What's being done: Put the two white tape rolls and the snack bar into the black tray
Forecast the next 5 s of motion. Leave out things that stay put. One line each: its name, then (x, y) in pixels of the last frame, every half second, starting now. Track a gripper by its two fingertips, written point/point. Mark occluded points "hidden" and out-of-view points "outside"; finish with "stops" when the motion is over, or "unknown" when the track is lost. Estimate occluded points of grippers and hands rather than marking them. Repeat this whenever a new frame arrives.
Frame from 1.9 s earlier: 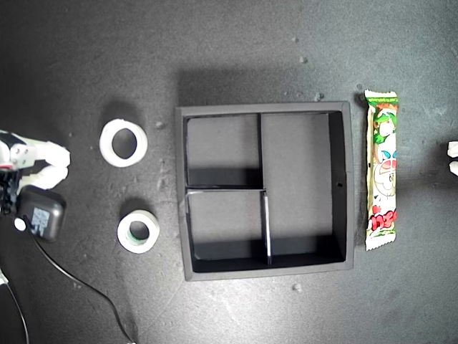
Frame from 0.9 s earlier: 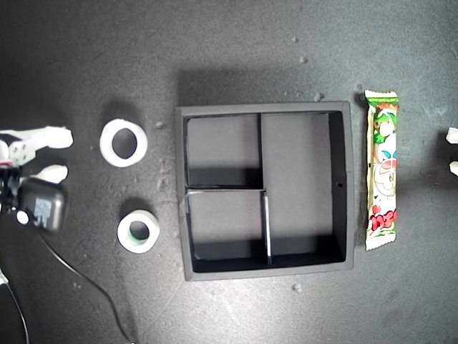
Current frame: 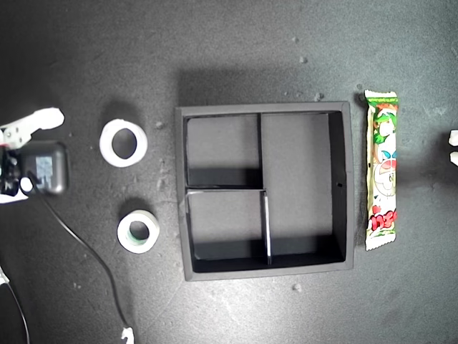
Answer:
larger white tape roll: (123, 143) (123, 143) (123, 143) (123, 143) (123, 143) (125, 143) (134, 143) (151, 143) (203, 144) (220, 152) hidden
green wrapped snack bar: (381, 170) (381, 170) (381, 170) (381, 170) (381, 170) (381, 170) (382, 170) (385, 174) (402, 192) (359, 222) (302, 221)
left gripper: (63, 117)/(64, 156) (52, 133)/(53, 143) (94, 137)/(95, 151) (107, 141)/(102, 154) (120, 146)/(109, 157) (132, 150)/(116, 159) (141, 148)/(126, 161) (158, 148)/(143, 162) (207, 147)/(193, 160) (224, 155)/(210, 167) (223, 160)/(207, 174)
right gripper: (449, 140)/(451, 157) (447, 136)/(445, 145) (439, 86)/(437, 92) (415, 114)/(418, 120) (390, 142)/(400, 147) (369, 163)/(385, 168) (362, 155)/(386, 163) (360, 153)/(390, 164) (379, 179)/(407, 188) (332, 221)/(362, 224) (286, 234)/(311, 235)

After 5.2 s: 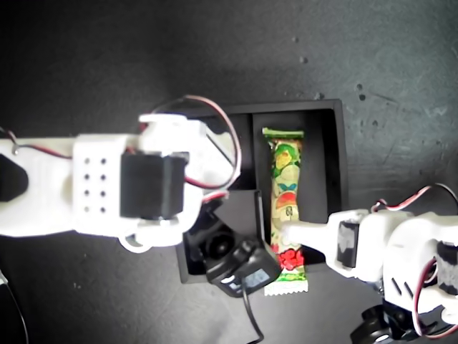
smaller white tape roll: (138, 231) (138, 231) (138, 231) (138, 231) (136, 229) (141, 241) (208, 237) (220, 240) stops
green wrapped snack bar: (286, 211) (284, 205) (283, 198) stops
left gripper: (223, 159)/(207, 175) (179, 207)/(166, 220) (134, 254)/(125, 264) (143, 238)/(130, 251) (141, 227)/(128, 240) (146, 241)/(134, 256) (214, 236)/(201, 249) (233, 237)/(215, 253) (109, 174)/(101, 190) (63, 133)/(61, 148) (65, 133)/(65, 147)
right gripper: (280, 229)/(301, 231) outside outside (448, 169)/(453, 181) (447, 173)/(452, 184) (436, 177)/(442, 188) (426, 181)/(432, 191) (424, 178)/(430, 189) (446, 154)/(448, 167) (450, 142)/(449, 155) (451, 143)/(450, 157)

